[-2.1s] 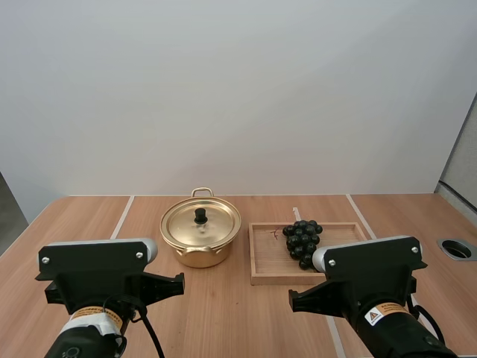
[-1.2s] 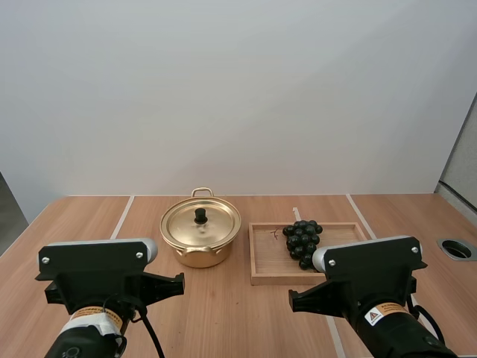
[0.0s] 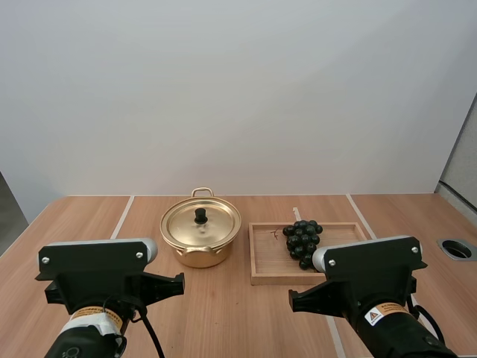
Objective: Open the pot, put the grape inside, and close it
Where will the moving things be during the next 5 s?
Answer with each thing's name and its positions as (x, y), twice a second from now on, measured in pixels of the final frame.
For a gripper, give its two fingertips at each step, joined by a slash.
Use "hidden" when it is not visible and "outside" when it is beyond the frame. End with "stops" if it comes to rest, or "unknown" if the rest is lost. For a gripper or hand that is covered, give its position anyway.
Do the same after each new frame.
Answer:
robot's left gripper: (136, 256)/(136, 256) (136, 256)/(136, 256) (136, 256)/(136, 256) (120, 192)/(120, 192) (98, 125)/(98, 125) (115, 135)/(115, 135) (125, 146)/(125, 146) (161, 149)/(191, 168) (188, 178)/(215, 196) (194, 196)/(220, 209) (191, 209)/(216, 221)
robot's right gripper: (329, 265)/(329, 265) (329, 265)/(329, 265) (328, 265)/(328, 265) (338, 218)/(338, 218) (341, 146)/(341, 146) (320, 125)/(320, 125) (329, 151)/(329, 151) (309, 153)/(344, 142) (307, 159)/(346, 145) stops

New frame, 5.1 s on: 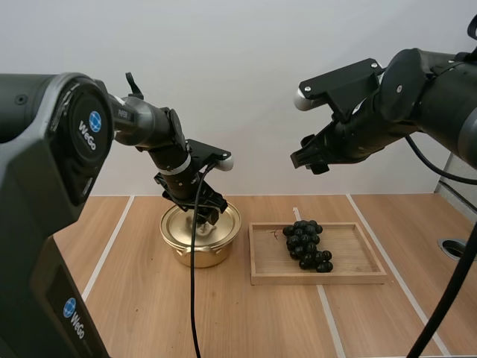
gold pot lid with black knob: (200, 222) (200, 220) (199, 200) (196, 146) (191, 111) (190, 110) (190, 115) (192, 116) (192, 106) (186, 77) (176, 49)
bunch of dark grapes: (306, 246) (306, 246) (306, 246) (306, 246) (306, 246) (306, 246) (306, 246) (305, 245) (304, 240) (301, 222) (291, 206)
robot's left gripper: (191, 209)/(216, 221) (198, 212)/(208, 217) (198, 199)/(208, 204) (193, 131)/(204, 137) (184, 96)/(198, 104) (183, 97)/(197, 104) (184, 100)/(197, 106) (185, 102)/(198, 108) (186, 95)/(200, 102) (176, 62)/(192, 70) (160, 20)/(180, 30)
robot's right gripper: (307, 161)/(346, 147) (307, 161)/(346, 148) (306, 197)/(342, 187) (304, 220)/(338, 211) (297, 223)/(329, 216) (291, 235)/(321, 230) (284, 242)/(314, 239) (285, 237)/(308, 236) (284, 235)/(306, 234) (286, 208)/(306, 206) (282, 175)/(303, 174)

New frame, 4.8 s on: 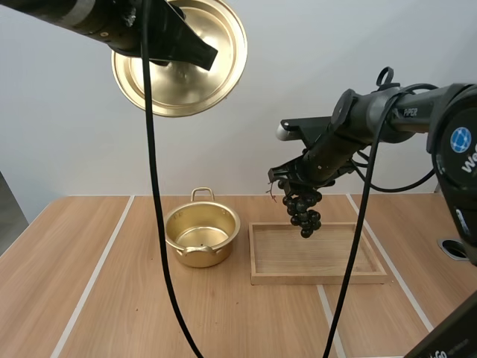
gold pot lid with black knob: (180, 55) (167, 35) (155, 16) (145, 0) (144, 0) stops
bunch of dark grapes: (301, 207) (272, 205) (242, 202) (215, 203) (203, 220) (203, 229) stops
robot's left gripper: (166, 38)/(185, 47) outside/(171, 7) outside outside outside outside outside outside outside stops
robot's right gripper: (287, 190)/(307, 188) (255, 160)/(275, 158) (208, 169)/(227, 165) (201, 186)/(219, 181) (191, 208)/(208, 202) (193, 227)/(209, 221) (195, 232)/(211, 226) (195, 236)/(210, 231) (191, 239)/(214, 230) (186, 235)/(211, 225) (182, 221)/(207, 211)

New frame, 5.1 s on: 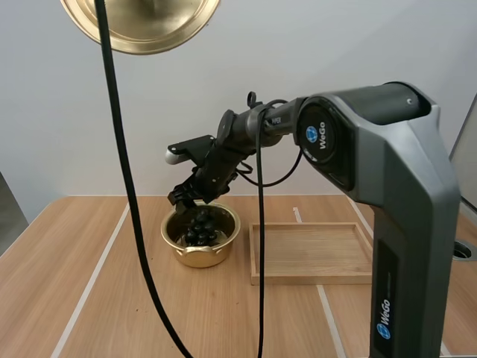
gold pot lid with black knob: (140, 0) (140, 0) (149, 8) (161, 45) (178, 125) (187, 171) (193, 208) (198, 213) (199, 220) stops
robot's left gripper: outside outside outside (150, 31)/(169, 38) (173, 115)/(187, 121) (185, 170)/(196, 174) (191, 197)/(201, 201) (195, 198)/(206, 201) (197, 213)/(208, 215) stops
robot's right gripper: (182, 217)/(207, 207) (181, 188)/(208, 177) (247, 154)/(275, 146) (303, 127)/(333, 121) (325, 96)/(325, 96) (327, 96)/(327, 96) (320, 112)/(320, 112) (319, 111)/(319, 111) stops

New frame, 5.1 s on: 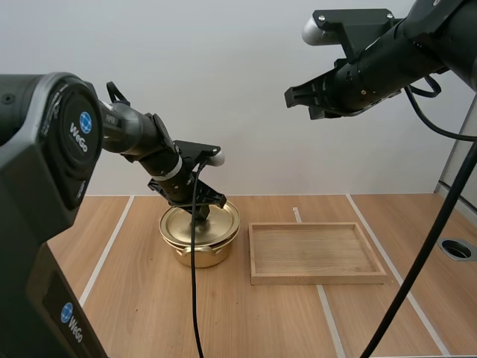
robot's left gripper: (197, 212)/(207, 215) (196, 212)/(207, 215) (187, 208)/(213, 216) (185, 154)/(214, 164) (180, 102)/(191, 106) (170, 73)/(170, 73) (143, 66)/(143, 66) (119, 102)/(119, 102) (121, 168)/(121, 168) (126, 212)/(126, 212) (139, 238)/(140, 238)
robot's right gripper: (315, 111)/(315, 111) (314, 113)/(314, 113) (314, 114)/(314, 114) (314, 114)/(314, 114) (314, 114)/(314, 114) (309, 111)/(309, 111) (308, 96)/(308, 96) (309, 144)/(309, 144) (312, 176)/(312, 176) (310, 209)/(310, 209) (318, 235)/(318, 235)

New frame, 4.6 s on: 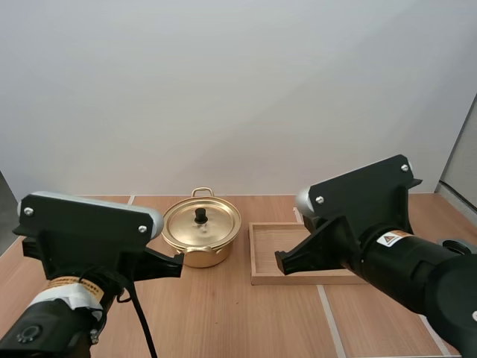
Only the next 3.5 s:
robot's left gripper: (130, 217)/(130, 217) (140, 241)/(141, 241) (144, 258)/(145, 258) (138, 258)/(138, 258) stops
robot's right gripper: (309, 219)/(309, 219) (317, 241)/(317, 241) (316, 255)/(316, 255) (316, 255)/(317, 255) (316, 255)/(317, 255) (314, 262)/(314, 262) (326, 261)/(326, 261) (348, 265)/(348, 265)

